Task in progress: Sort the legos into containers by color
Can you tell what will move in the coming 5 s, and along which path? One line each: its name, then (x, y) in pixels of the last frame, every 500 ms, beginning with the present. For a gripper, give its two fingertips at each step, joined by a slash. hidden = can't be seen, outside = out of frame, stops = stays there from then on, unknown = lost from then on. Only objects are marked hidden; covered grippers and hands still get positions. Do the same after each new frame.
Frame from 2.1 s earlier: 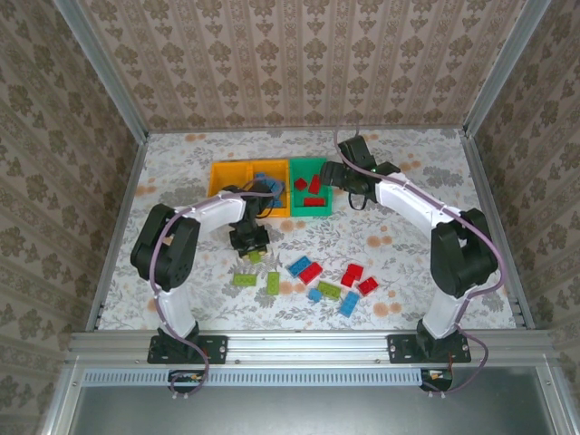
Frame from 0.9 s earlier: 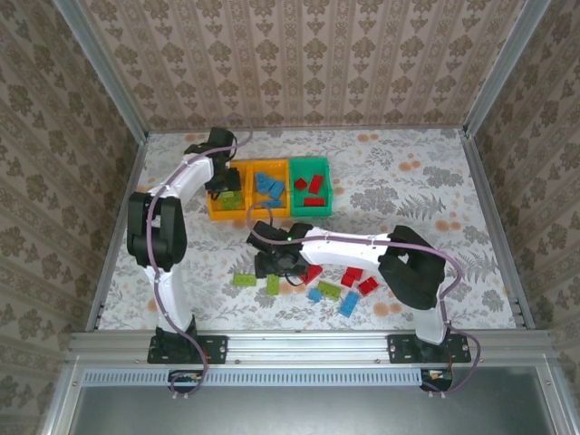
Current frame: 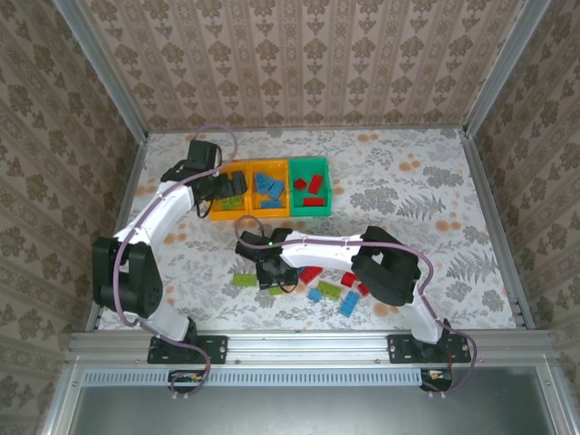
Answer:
long green lego brick: (275, 284) (259, 250) (244, 217) (231, 190) (228, 188) (226, 186) (225, 186) hidden hidden hidden hidden
long green lego brick: (245, 279) (245, 279) (245, 279) (245, 279) hidden hidden hidden hidden hidden (232, 191) hidden
robot's left gripper: (208, 193)/(238, 186) (193, 221)/(223, 210) (191, 249)/(221, 238) (209, 267)/(239, 260) (225, 275)/(256, 273) (229, 283)/(259, 284) (239, 278)/(255, 279) (232, 232)/(249, 231) (219, 195)/(235, 191) (220, 190)/(248, 182) (227, 192)/(255, 185)
robot's right gripper: (269, 284)/(284, 282) (267, 267)/(277, 266) (244, 188)/(253, 191) (228, 179)/(239, 185) (224, 174)/(241, 184) (244, 165)/(264, 175) (296, 172)/(318, 182) (317, 211)/(342, 219) (318, 248)/(345, 253) (319, 266)/(345, 272) (318, 280)/(345, 287)

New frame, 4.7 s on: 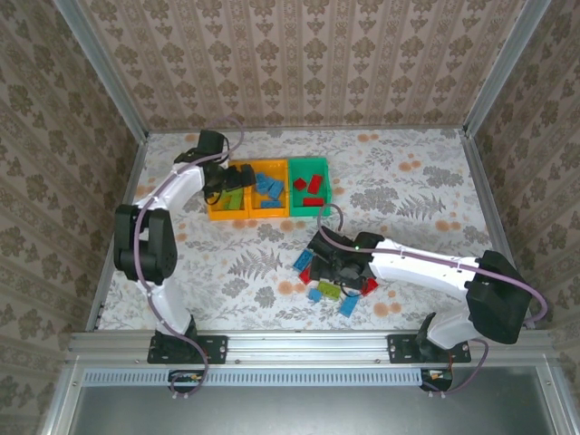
long green lego brick: (232, 191) hidden hidden hidden hidden hidden (229, 196) (225, 204) stops
long green lego brick: (329, 290) hidden hidden hidden hidden hidden (234, 181) (232, 188) stops
robot's left gripper: (222, 190)/(250, 182) (226, 197)/(255, 190) (225, 199)/(253, 193) (222, 204)/(251, 197) (210, 218)/(240, 210) (205, 244)/(235, 235) (205, 247)/(235, 236) (227, 245)/(257, 242) (265, 247)/(291, 259) (290, 248)/(310, 265) (292, 251)/(310, 265)
robot's right gripper: (318, 274)/(346, 279) (317, 284)/(345, 291) (315, 286)/(340, 292) (310, 276)/(330, 279) (273, 203)/(290, 210) (233, 173)/(246, 183) (228, 168)/(242, 181) (228, 169)/(247, 186) (283, 174)/(304, 189) (337, 191)/(358, 209) (357, 194)/(377, 215)

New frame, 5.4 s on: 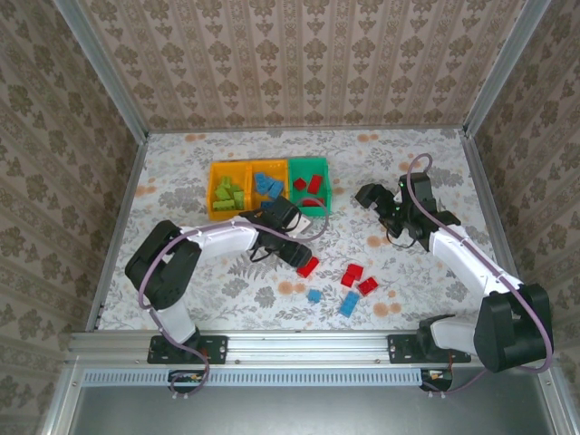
long blue lego brick: (349, 304) (349, 304) (349, 304) (349, 304) (349, 304) (349, 304) (348, 304) (321, 256) (283, 210) (263, 195) (259, 198)
robot's left gripper: (287, 246)/(304, 259) (283, 248)/(299, 259) (287, 250)/(294, 254) (270, 213)/(279, 216) (254, 180)/(262, 180) (264, 179)/(272, 178) (263, 185)/(283, 184) (241, 190)/(271, 190) (227, 221)/(257, 220) (223, 235)/(253, 232) (252, 244)/(280, 251)
robot's right gripper: (359, 197)/(379, 218) (360, 199)/(380, 220) (362, 205)/(383, 225) (344, 246)/(371, 255) (337, 278)/(364, 285) (339, 297)/(363, 303) (339, 302)/(357, 307) (316, 269)/(327, 271) (272, 197)/(280, 199) (260, 183)/(271, 188) (257, 180)/(279, 188)

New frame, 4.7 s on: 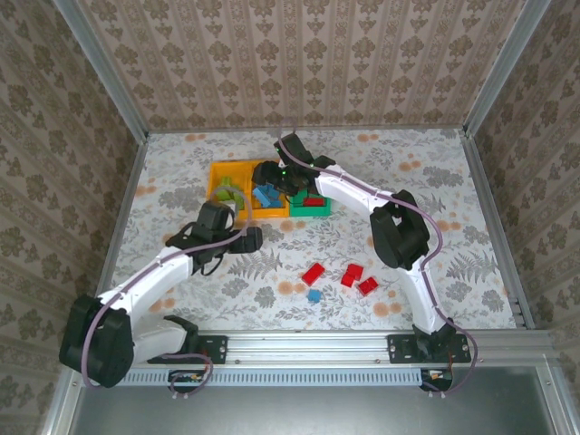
small blue lego brick: (314, 295) (314, 295) hidden hidden hidden hidden hidden hidden (271, 199) hidden hidden
long red lego brick: (313, 274) (313, 274) (313, 274) hidden hidden (313, 274) (313, 274) (313, 274) (313, 274) (311, 239) (310, 195)
robot's left gripper: (226, 238)/(256, 236) (271, 254)/(297, 267) (300, 274)/(321, 291) (301, 292)/(323, 309) (307, 292)/(319, 301) (295, 272)/(304, 277) (270, 204)/(280, 206) (265, 185)/(274, 186) (259, 184)/(279, 185) (247, 182)/(276, 182) (237, 202)/(266, 202)
robot's right gripper: (256, 180)/(275, 187) (270, 177)/(295, 185) (344, 184)/(371, 196) (357, 199)/(385, 212) (361, 201)/(388, 214) (353, 207)/(380, 218) (320, 240)/(347, 249) (302, 261)/(329, 274) (301, 267)/(324, 278) (305, 263)/(315, 266) (306, 191)/(314, 195)

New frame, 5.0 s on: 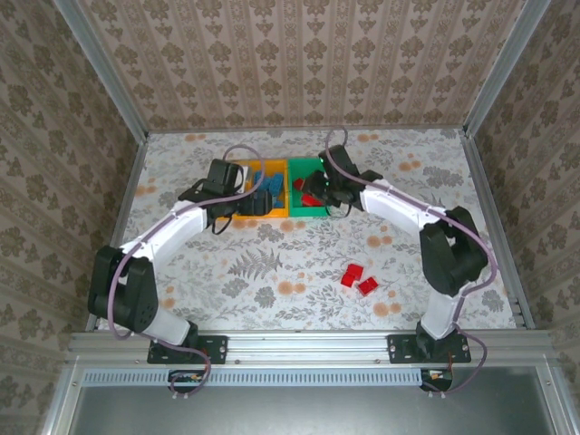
long red lego brick: (310, 195) (301, 179) (308, 194) (308, 195) (308, 195) (308, 196) (308, 196) hidden hidden (308, 196) (308, 196)
robot's left gripper: (237, 202)/(266, 202) (261, 222)/(289, 229) (300, 243)/(322, 259) (333, 271)/(351, 291) (331, 273)/(350, 291) (336, 271)/(355, 288) (338, 275)/(349, 283) (324, 262)/(334, 267) (301, 205)/(311, 209) (302, 187)/(313, 190) (296, 180)/(321, 187)
robot's right gripper: (306, 189)/(314, 194) (298, 167)/(311, 174) (302, 165)/(327, 176) (358, 171)/(385, 186) (376, 195)/(404, 212) (384, 205)/(412, 222) (388, 207)/(415, 226) (377, 227)/(404, 241) (353, 247)/(381, 257) (339, 266)/(363, 272) (338, 270)/(361, 276)

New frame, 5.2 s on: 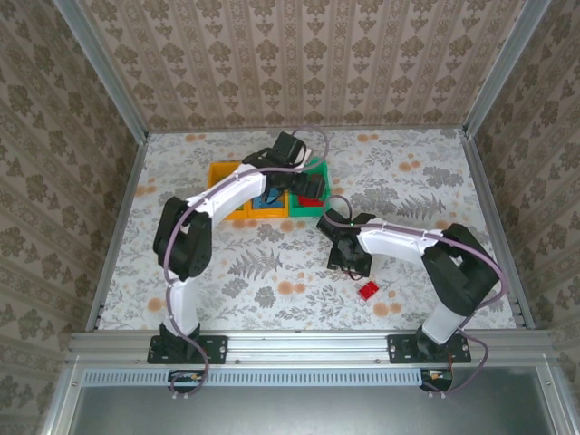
robot's left gripper: (289, 182)/(317, 189) (255, 188)/(285, 191) (252, 219)/(282, 225) (284, 237)/(310, 253) (329, 258)/(347, 282) (355, 274)/(367, 298) (357, 282)/(368, 304) (356, 279)/(363, 294) (355, 274)/(364, 294) (359, 271)/(364, 293) (365, 278)/(367, 287)
robot's right gripper: (338, 267)/(358, 271) (330, 246)/(343, 248) (311, 185)/(322, 190) (299, 173)/(318, 183) (325, 161)/(349, 176) (394, 183)/(418, 203) (410, 189)/(433, 212) (413, 196)/(436, 219) (418, 198)/(440, 222) stops

